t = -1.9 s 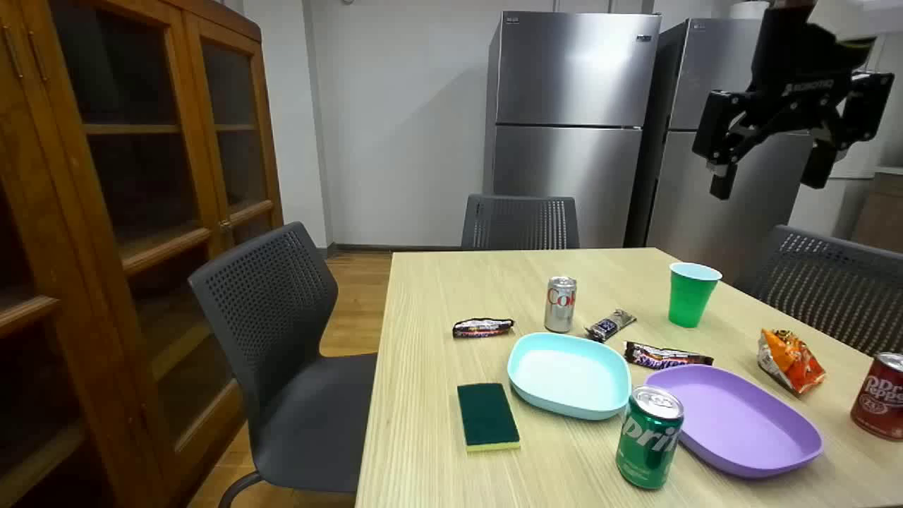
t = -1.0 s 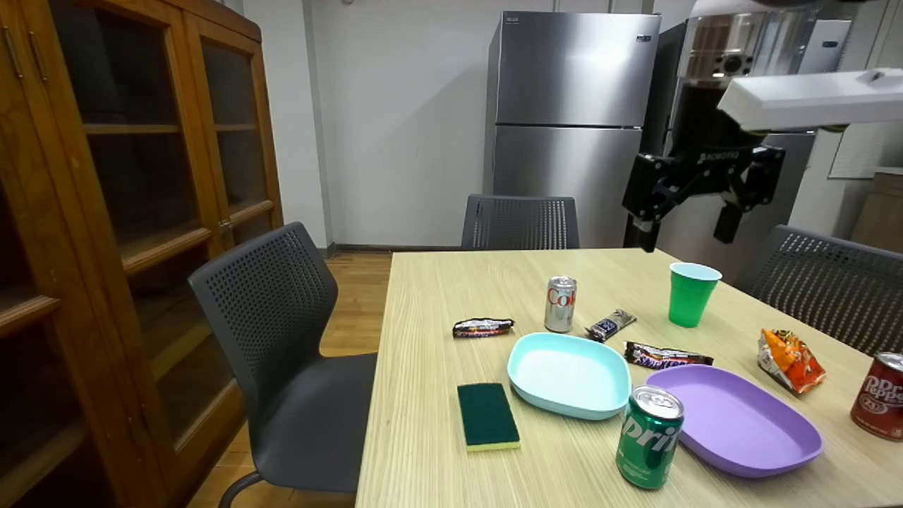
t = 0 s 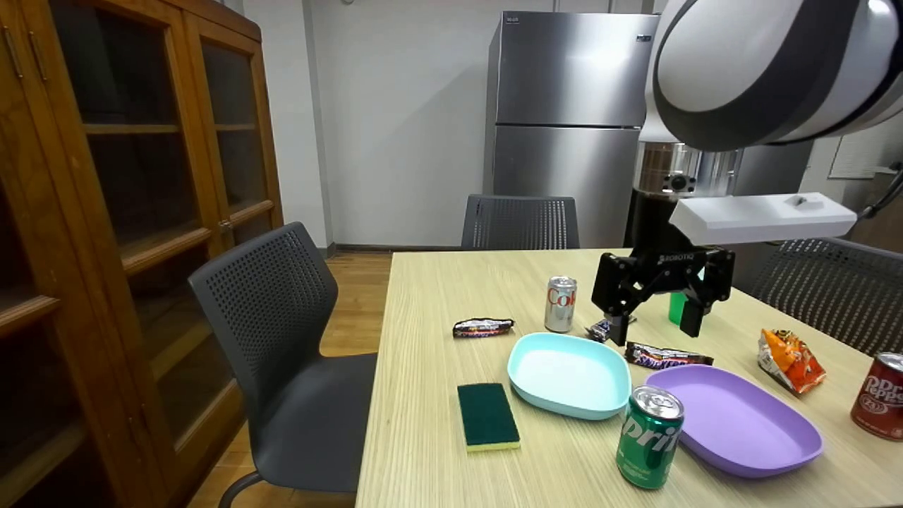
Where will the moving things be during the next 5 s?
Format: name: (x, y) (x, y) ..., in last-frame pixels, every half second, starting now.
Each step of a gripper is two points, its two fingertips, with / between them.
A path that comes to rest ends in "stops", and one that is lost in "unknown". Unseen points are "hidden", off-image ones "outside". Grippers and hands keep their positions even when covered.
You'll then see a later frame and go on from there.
gripper: (683, 330)/(620, 341) (679, 360)/(617, 372) (680, 382)/(618, 394) (685, 407)/(622, 420) (683, 412)/(620, 425) (682, 412)/(621, 426) (682, 412)/(621, 426) (682, 412)/(621, 426) (685, 411)/(623, 425) (683, 411)/(621, 424) (677, 409)/(616, 422)

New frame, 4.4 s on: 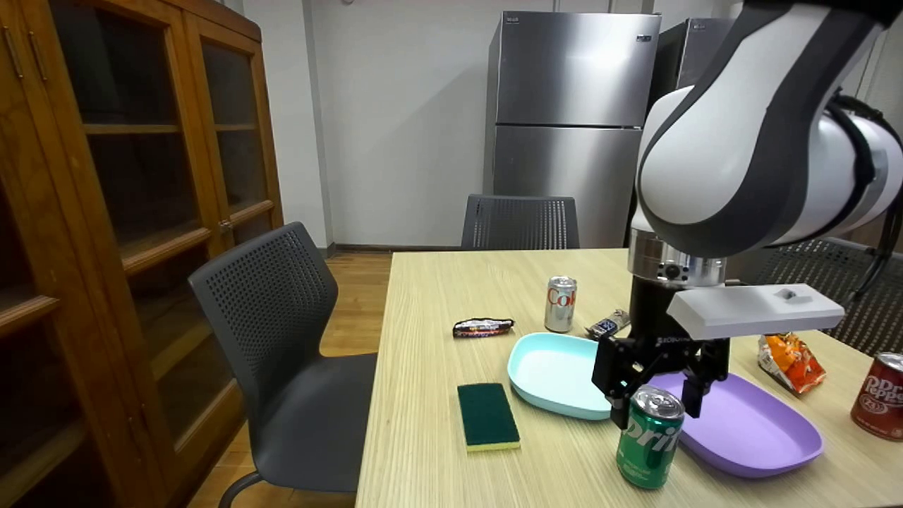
green Sprite can: (649, 439) (648, 439) (646, 439) (645, 438) (641, 426) (636, 400) (626, 359) (605, 342) (578, 349) (561, 361) (559, 365)
gripper: (684, 411)/(622, 424) (678, 409)/(617, 422) (668, 414)/(621, 424) (665, 416)/(624, 424) (664, 412)/(623, 420) (654, 382)/(614, 387) (651, 343)/(612, 344) (626, 323)/(589, 324) (596, 335)/(561, 337) (579, 346)/(544, 350) (578, 350)/(543, 354)

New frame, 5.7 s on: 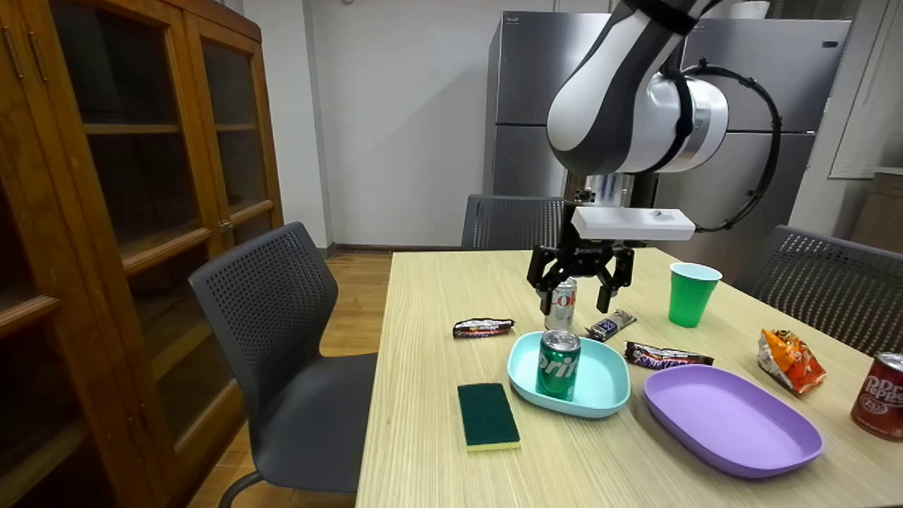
silver Diet Coke can: (560, 305) (560, 305) (560, 305) (560, 305) (560, 305) (557, 303) (558, 301) (562, 297) (571, 309) (579, 321) (577, 329)
gripper: (598, 310)/(547, 313) (608, 287)/(559, 288) (599, 286)/(554, 287) (584, 291)/(542, 292) (577, 293)/(536, 295) (569, 293)/(539, 295) (571, 294)/(544, 295) (575, 282)/(547, 284) (585, 289)/(554, 291) (594, 307)/(561, 310) (591, 315)/(558, 318)

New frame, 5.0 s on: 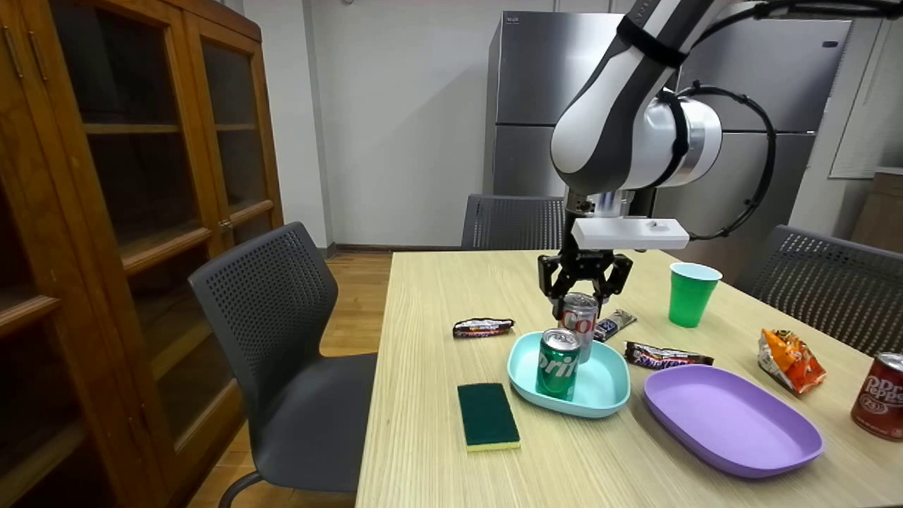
gripper: (591, 315)/(558, 318) (584, 321)/(552, 323) (579, 325)/(545, 328) (605, 300)/(555, 306) (647, 270)/(593, 273) (749, 285)/(682, 275) (817, 301)/(739, 287) (815, 301)/(737, 287) (835, 302)/(755, 288) outside/(816, 291) outside/(846, 303)

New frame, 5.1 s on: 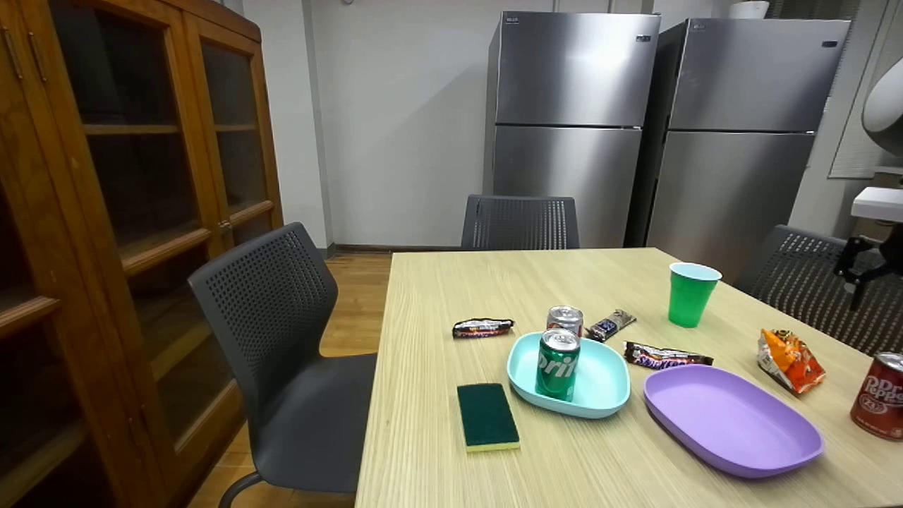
red Dr Pepper can: (885, 397) (885, 397) (885, 397) (885, 397) (885, 397) (884, 396) (880, 391) (871, 372) (835, 327) (771, 304) (706, 302)
gripper: outside/(857, 311) outside/(890, 335) outside/(887, 351) outside/(879, 353) outside/(863, 356) outside/(859, 359) outside/(865, 364) outside/(856, 348) (875, 315)/(818, 300) (803, 294)/(754, 281) (734, 291)/(689, 278)

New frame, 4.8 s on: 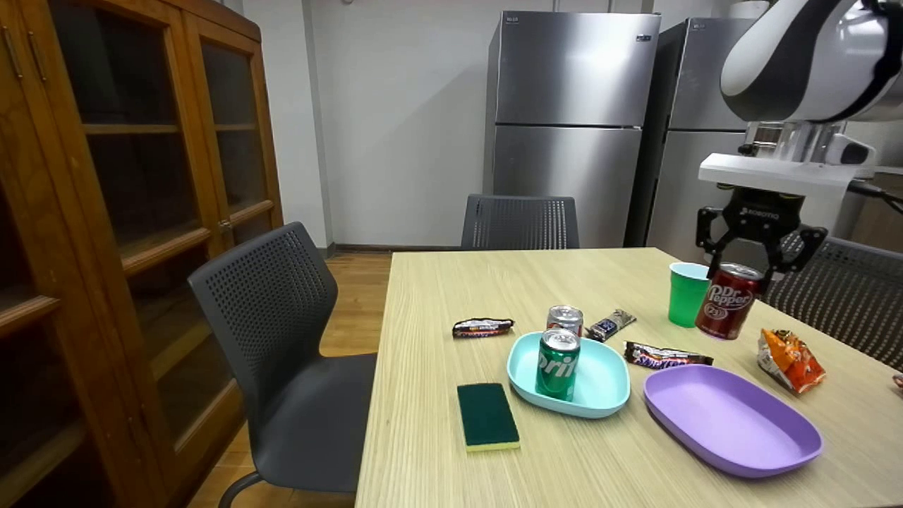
red Dr Pepper can: (728, 301) (674, 303) (637, 313) (615, 319) (602, 327) (603, 336) (604, 344) stops
gripper: (760, 292)/(714, 279) (701, 294)/(658, 281) (663, 306)/(624, 292) (638, 313)/(602, 299) (626, 320)/(591, 306) (626, 330)/(591, 316) (635, 329)/(582, 309) (640, 316)/(585, 296) (657, 293)/(600, 274) stops

